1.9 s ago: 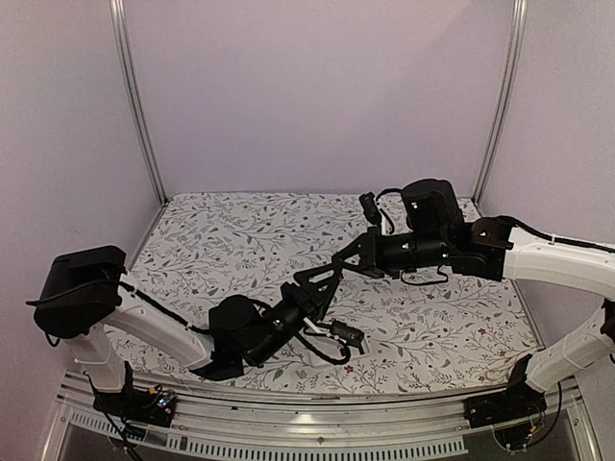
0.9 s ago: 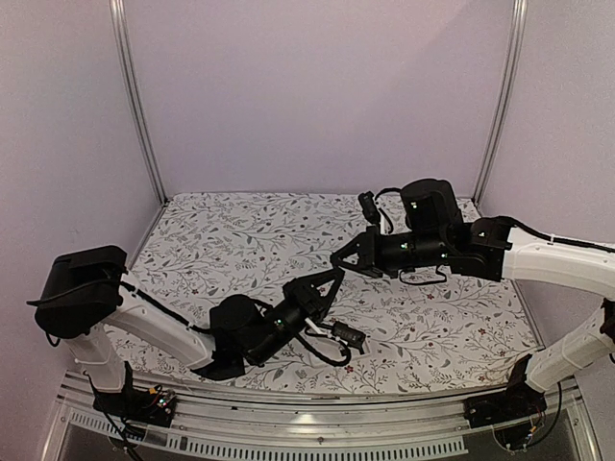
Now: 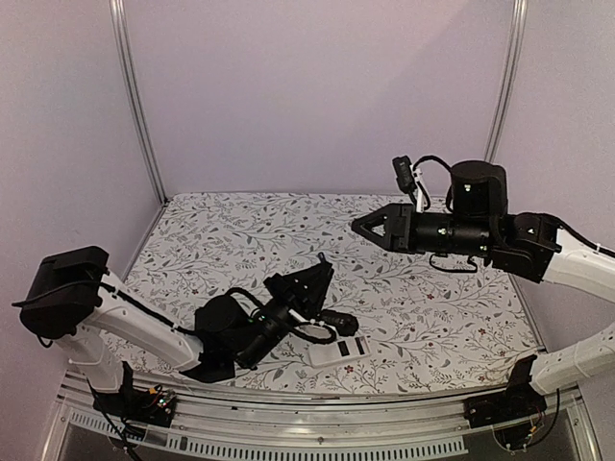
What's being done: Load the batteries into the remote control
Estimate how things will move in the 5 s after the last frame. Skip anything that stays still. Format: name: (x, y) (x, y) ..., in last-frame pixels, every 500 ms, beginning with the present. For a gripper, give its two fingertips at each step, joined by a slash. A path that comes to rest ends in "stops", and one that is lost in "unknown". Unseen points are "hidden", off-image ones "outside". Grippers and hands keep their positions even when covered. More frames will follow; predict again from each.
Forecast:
small purple battery: (324, 261) (310, 209) (325, 223) (333, 243) (335, 240) (335, 238) (335, 239) (343, 242) (374, 254) (381, 271) (384, 278)
robot's left gripper: (330, 266)/(331, 269) (318, 205)/(322, 209) (331, 214)/(333, 218) (332, 234)/(333, 238) (333, 228)/(334, 231) (333, 228)/(335, 231) (334, 229)/(335, 232) (316, 217)/(336, 258) (315, 295)/(332, 332) (321, 336)/(333, 371) (331, 346)/(337, 366)
robot's right gripper: (353, 226)/(363, 228) (388, 208)/(397, 204) (374, 232)/(380, 214) (349, 253)/(350, 236) (335, 257)/(336, 241) (334, 255)/(335, 245) (335, 251)/(335, 248) (339, 257)/(340, 254) (379, 268)/(381, 268) (385, 287)/(387, 287) (385, 288)/(387, 288)

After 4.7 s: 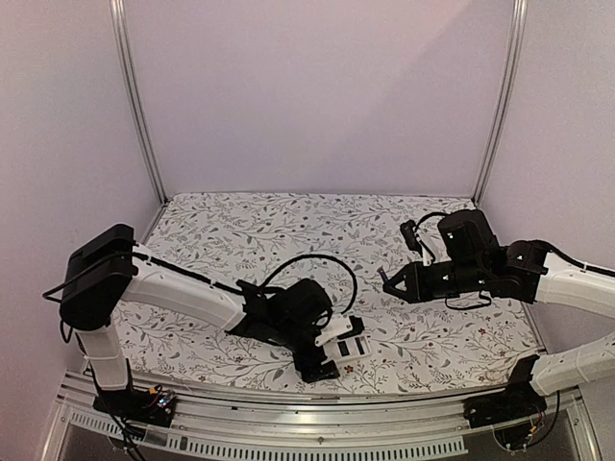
small purple battery: (384, 278) (384, 278) (380, 284) (378, 286) (369, 284) (361, 287) (353, 289) (351, 294) (354, 297) (359, 295) (356, 285)
white remote control: (339, 351) (339, 351) (325, 356) (320, 359) stops
robot's left gripper: (327, 341)/(337, 376) (330, 347)/(336, 366) (313, 353)/(322, 372) (308, 313)/(326, 342) (300, 265)/(325, 300) (292, 260)/(314, 299) (307, 279)/(314, 322) (301, 281)/(312, 322) (286, 277)/(308, 313) (295, 278)/(322, 305) (305, 277)/(335, 287)
robot's right gripper: (386, 287)/(388, 287) (386, 289)/(388, 289) (381, 293)/(384, 292) (380, 296)/(382, 296) (371, 294)/(373, 294) (364, 298)/(366, 298) (357, 298)/(359, 298) (354, 304)/(356, 304) (357, 306)/(359, 306) (362, 303)/(364, 303) (359, 293)/(360, 293)

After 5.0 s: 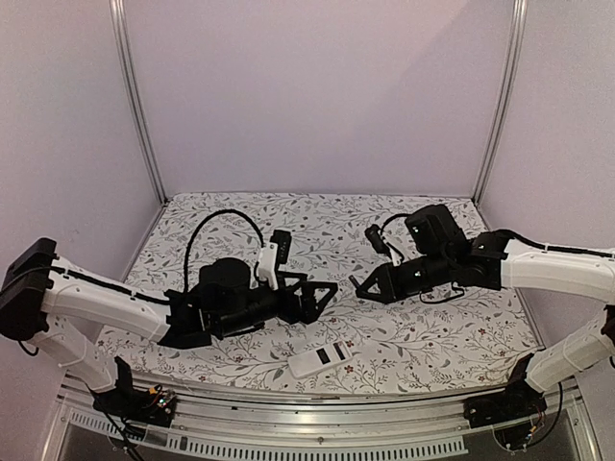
small purple battery: (356, 284) (360, 275) (359, 278) (358, 281) (357, 281) (354, 270) (341, 222) (342, 213) stops
robot's left gripper: (306, 277)/(336, 286) (329, 271)/(347, 270) (340, 272)/(350, 269) (348, 276)/(355, 273) (351, 273)/(354, 272) (347, 268)/(348, 268) (333, 210)/(333, 209) (333, 204)/(333, 202) stops
robot's right gripper: (359, 292)/(361, 292) (363, 284)/(364, 283) (364, 283)/(365, 282) (361, 290)/(362, 288) (358, 290)/(359, 288) (356, 289)/(367, 278) (364, 253)/(380, 229) (347, 222)/(360, 202) (344, 224)/(351, 213) (345, 218)/(348, 214) (347, 217)/(349, 215)

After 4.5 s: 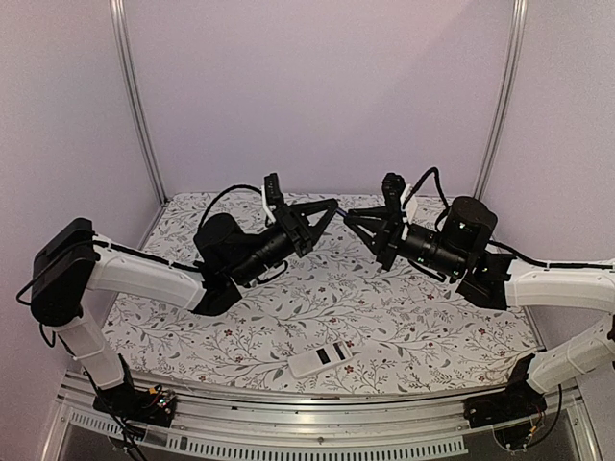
small purple battery: (342, 213) (346, 215) (351, 218) (376, 259) (377, 277) (371, 299) (362, 332) (352, 350) (350, 351) stops
robot's left gripper: (334, 204)/(334, 202) (334, 205)/(335, 203) (326, 227)/(334, 216) (325, 299)/(348, 329) (299, 342)/(312, 377) (306, 352)/(315, 378) (311, 362)/(320, 381) stops
robot's right gripper: (345, 219)/(348, 214) (347, 217)/(348, 216) (358, 219)/(359, 218) (382, 260)/(383, 260) (382, 278)/(384, 277) (378, 296)/(379, 296) (368, 333)/(370, 333) (360, 350)/(362, 350) (358, 353)/(359, 353) stops

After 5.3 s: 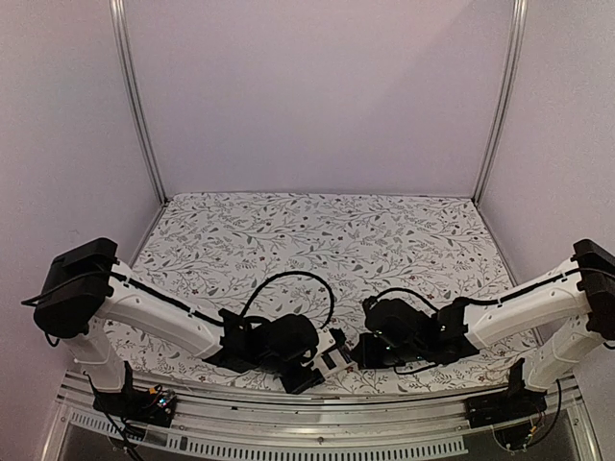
small purple battery: (346, 353) (345, 354) (344, 354) (345, 361) (347, 368) (347, 372) (346, 368) stops
white remote control: (325, 365) (325, 365) (325, 365) (324, 370) (323, 375) (322, 378) (321, 373) stops
robot's right gripper: (353, 354)/(354, 354) (350, 356)/(352, 356) (347, 355)/(351, 355) (346, 349)/(354, 349) (345, 350)/(352, 348) (358, 370)/(358, 357) (357, 378)/(355, 368) (349, 373)/(349, 363) stops

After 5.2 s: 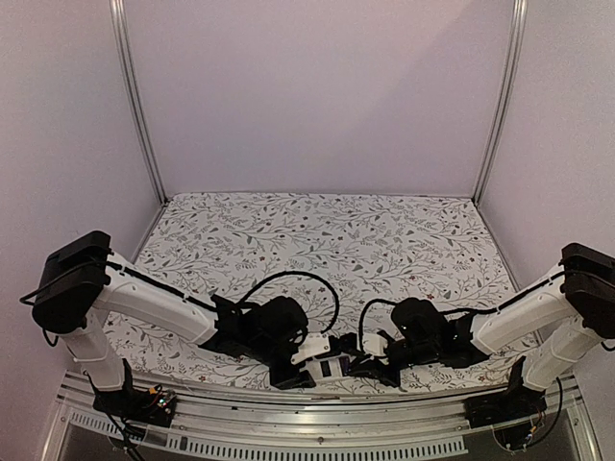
robot's left gripper: (309, 362)/(312, 383) (309, 362)/(312, 383) (309, 362)/(312, 383) (310, 361)/(314, 382) (312, 359)/(318, 381) (313, 357)/(320, 383) (316, 356)/(324, 382) (317, 356)/(325, 380) (319, 355)/(327, 382) (326, 355)/(332, 380) (327, 356)/(332, 379)
robot's right gripper: (349, 371)/(349, 366) (350, 371)/(351, 363) (347, 359)/(350, 347) (346, 347)/(356, 343) (356, 365)/(364, 367) (354, 368)/(359, 369) (354, 368)/(356, 369) stops

